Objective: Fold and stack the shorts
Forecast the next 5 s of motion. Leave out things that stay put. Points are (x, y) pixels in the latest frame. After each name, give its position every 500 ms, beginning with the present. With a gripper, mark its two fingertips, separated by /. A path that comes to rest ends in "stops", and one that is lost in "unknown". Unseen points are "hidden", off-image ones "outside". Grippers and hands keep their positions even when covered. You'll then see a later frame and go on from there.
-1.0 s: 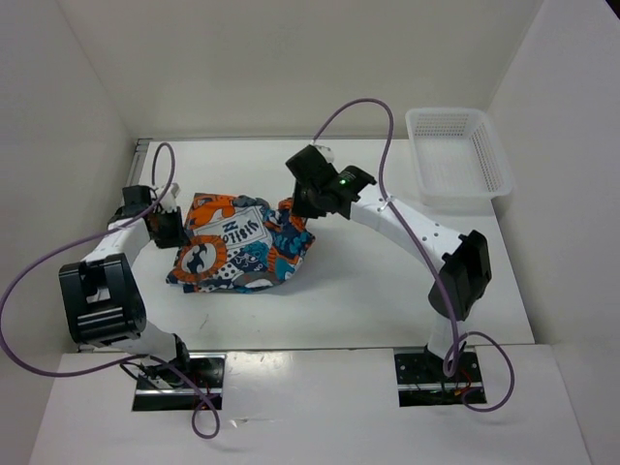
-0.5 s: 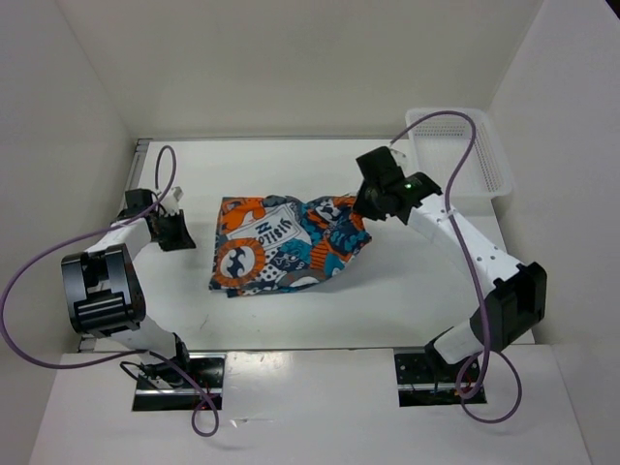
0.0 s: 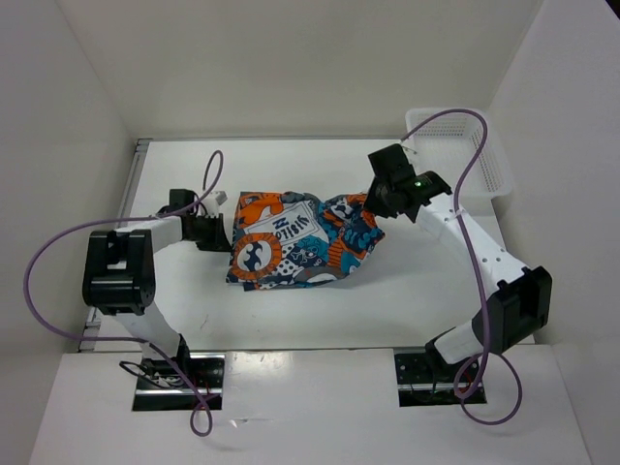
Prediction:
orange and blue patterned shorts: (300, 240) (287, 240) (274, 242) (271, 242) (269, 239) (270, 237) (272, 238) (277, 243) (289, 254) stops
robot's left gripper: (232, 249)/(232, 249) (240, 248)/(240, 248) (240, 249)/(240, 249) (234, 251)/(234, 251) (201, 219)/(216, 219) (247, 231)/(256, 234) (239, 256)/(248, 257) (235, 228)/(245, 230) (253, 226)/(260, 228) (259, 235)/(266, 236) (240, 188)/(260, 196)
robot's right gripper: (369, 209)/(369, 209) (311, 198)/(311, 198) (270, 208)/(270, 208) (236, 203)/(254, 205) (256, 201)/(262, 201) (345, 212)/(353, 216) (303, 242)/(303, 242) (318, 273)/(318, 273) (306, 221)/(307, 221) (318, 228)/(318, 228) (311, 165)/(341, 176)

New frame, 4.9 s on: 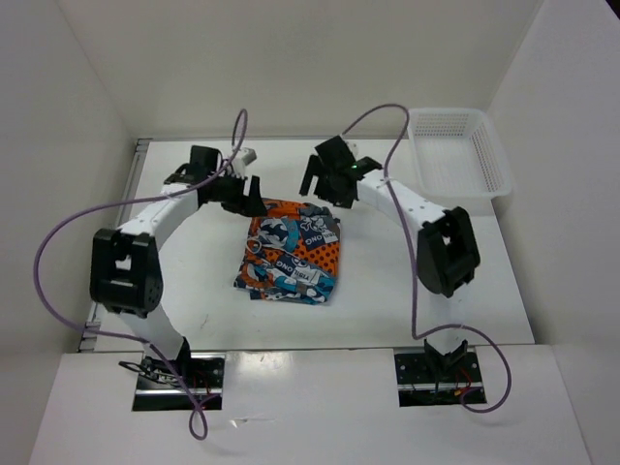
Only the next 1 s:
robot's left gripper: (250, 207)/(267, 213) (216, 206)/(239, 217) (189, 217)/(219, 227)
robot's right gripper: (305, 194)/(333, 203) (368, 164)/(398, 181) (398, 191)/(429, 208)

